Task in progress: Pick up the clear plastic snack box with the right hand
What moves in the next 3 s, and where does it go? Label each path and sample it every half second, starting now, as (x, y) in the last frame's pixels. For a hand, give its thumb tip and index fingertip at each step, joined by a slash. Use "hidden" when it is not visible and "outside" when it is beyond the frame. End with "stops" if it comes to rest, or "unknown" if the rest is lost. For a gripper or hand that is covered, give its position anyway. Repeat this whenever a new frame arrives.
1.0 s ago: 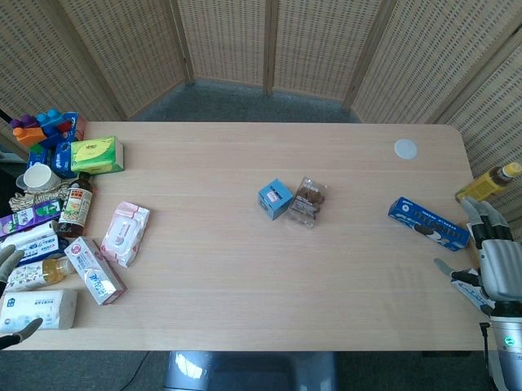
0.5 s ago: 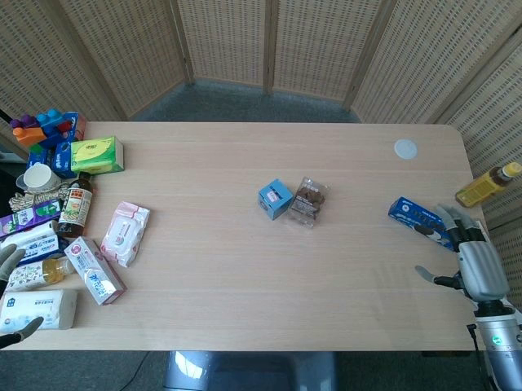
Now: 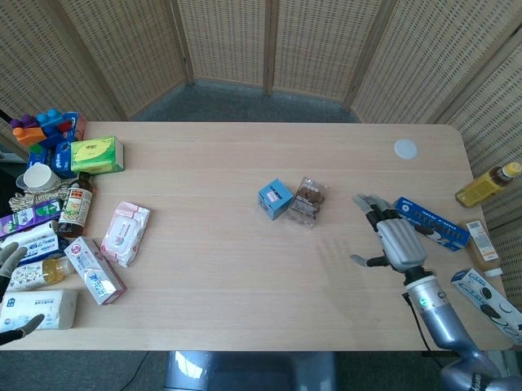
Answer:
clear plastic snack box: (308, 202) (308, 202) (308, 202) (308, 202) (308, 202) (312, 204) (313, 184)
right robot hand: (352, 257)/(353, 197) (314, 234)/(313, 181) (297, 229)/(300, 179) (294, 220)/(298, 173) (292, 215)/(299, 168) (296, 212)/(305, 169) (294, 203)/(302, 152)

